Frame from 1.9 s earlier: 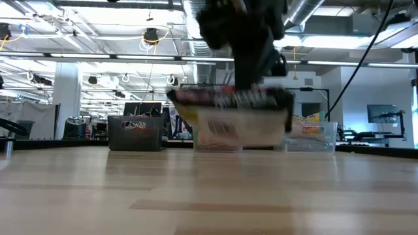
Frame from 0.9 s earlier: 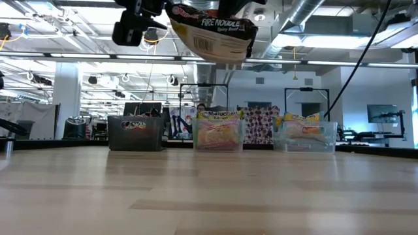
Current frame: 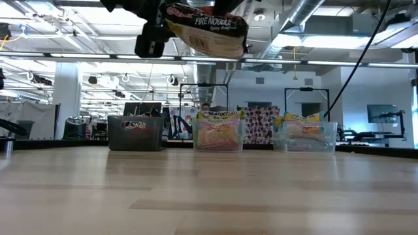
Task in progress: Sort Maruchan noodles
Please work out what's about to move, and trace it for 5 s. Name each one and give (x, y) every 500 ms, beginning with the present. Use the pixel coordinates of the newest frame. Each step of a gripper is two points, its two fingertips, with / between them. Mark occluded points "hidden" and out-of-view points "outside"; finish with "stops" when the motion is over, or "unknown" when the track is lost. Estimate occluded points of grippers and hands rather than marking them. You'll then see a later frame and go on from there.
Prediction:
black Fire Noodle packet: (206, 31) (206, 25) (209, 9) (211, 5) (211, 2) (207, 4) (210, 6) (209, 9) (197, 39) (180, 62) (157, 73)
robot's left gripper: (189, 35)/(195, 13) (187, 36)/(192, 14) (185, 24)/outside outside outside (195, 2)/outside outside outside (193, 13)/(193, 13) (178, 38)/(178, 38) (158, 50)/(158, 50)
robot's right gripper: (215, 22)/(215, 22) (213, 16)/(213, 17) outside outside outside outside outside outside outside (239, 13)/(245, 17) (251, 31)/(257, 33)

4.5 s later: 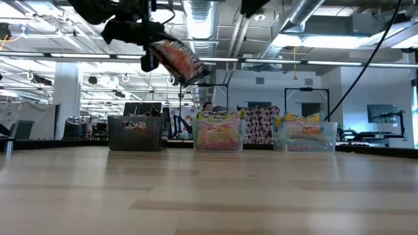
black Fire Noodle packet: (180, 62) (157, 73) (152, 86) (147, 99) (143, 108) (139, 115) (136, 117) (136, 119) (137, 121) (136, 123) (133, 125)
robot's left gripper: (178, 38)/(178, 38) (158, 50)/(158, 50) (152, 55)/(152, 55) (145, 73)/(145, 73) (139, 88)/(139, 88) (130, 100)/(135, 95) (134, 88)/(139, 82) (139, 78)/(142, 70) (131, 108)/(137, 102) (124, 129)/(131, 126) (117, 131)/(124, 129)
robot's right gripper: (239, 13)/(245, 17) (251, 31)/(257, 33) (256, 38)/(261, 39) (259, 43)/(265, 43) (256, 40)/(262, 41) (255, 39)/(261, 40) (255, 39)/(261, 40) (255, 38)/(261, 40) (254, 38)/(259, 40) (252, 37)/(258, 39) (251, 35)/(257, 37)

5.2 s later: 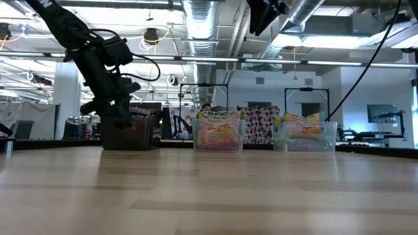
robot's left gripper: (118, 131)/(125, 129) (124, 115)/(130, 111) (134, 84)/(138, 77) (139, 63)/(142, 56) (139, 63)/(142, 55) (139, 63)/(142, 55) (141, 60)/(144, 49) (127, 19)/(128, 6) (52, 21)/(52, 5) (15, 34)/(11, 15) outside
robot's right gripper: (250, 34)/(256, 36) (250, 34)/(256, 36) (259, 31)/(264, 36) (260, 16)/(263, 23) (261, 12)/(263, 20) (255, 9)/(257, 19) stops

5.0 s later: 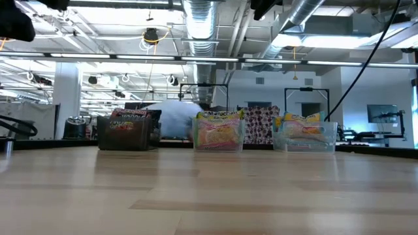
light blue Maruchan ramen packet: hidden hidden hidden hidden hidden hidden (23, 148) (73, 142) (150, 145) (192, 147) (192, 147)
robot's left gripper: outside outside outside outside outside outside (6, 131)/(6, 131) (109, 138)/(109, 138) (179, 126)/(179, 126) (187, 47)/(187, 47) outside
robot's right gripper: (252, 10)/(256, 21) (252, 10)/(256, 21) (251, 9)/(255, 21) (245, 7)/(250, 19) (247, 8)/(251, 19) (247, 9)/(251, 19) (260, 15)/(262, 22) (260, 15)/(262, 22) (260, 14)/(262, 22) (260, 13)/(263, 21) (261, 1)/(263, 14)

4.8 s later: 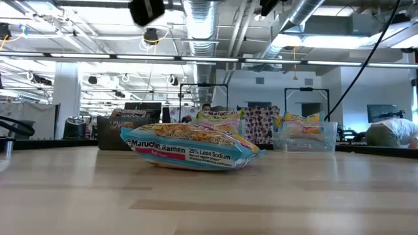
light blue Maruchan ramen packet: (192, 147) (192, 147) (192, 147) (192, 147) (192, 147) (198, 144) (206, 141) (213, 123) (219, 83) (242, 76) (276, 91)
robot's right gripper: (262, 8)/(263, 17) outside outside/(240, 2) (210, 37)/(219, 60) (210, 112)/(221, 122) (209, 154)/(223, 157) (225, 152)/(225, 153) (246, 107)/(246, 107) (242, 71)/(242, 71) (258, 59)/(258, 59) (306, 74)/(306, 74)

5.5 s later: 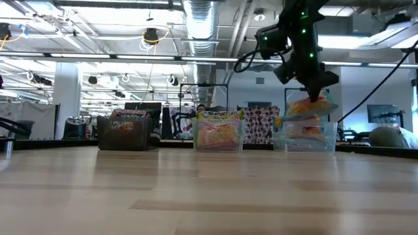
light blue Maruchan ramen packet: (310, 107) (310, 112) (309, 118) (308, 125) (307, 129) stops
robot's right gripper: (314, 99)/(314, 99) (308, 107)/(308, 107) (313, 109)/(312, 109) (319, 111)/(316, 108) (318, 111)/(318, 110) (328, 91)/(330, 91) (325, 62)/(329, 65) (356, 22)/(360, 30) outside outside outside

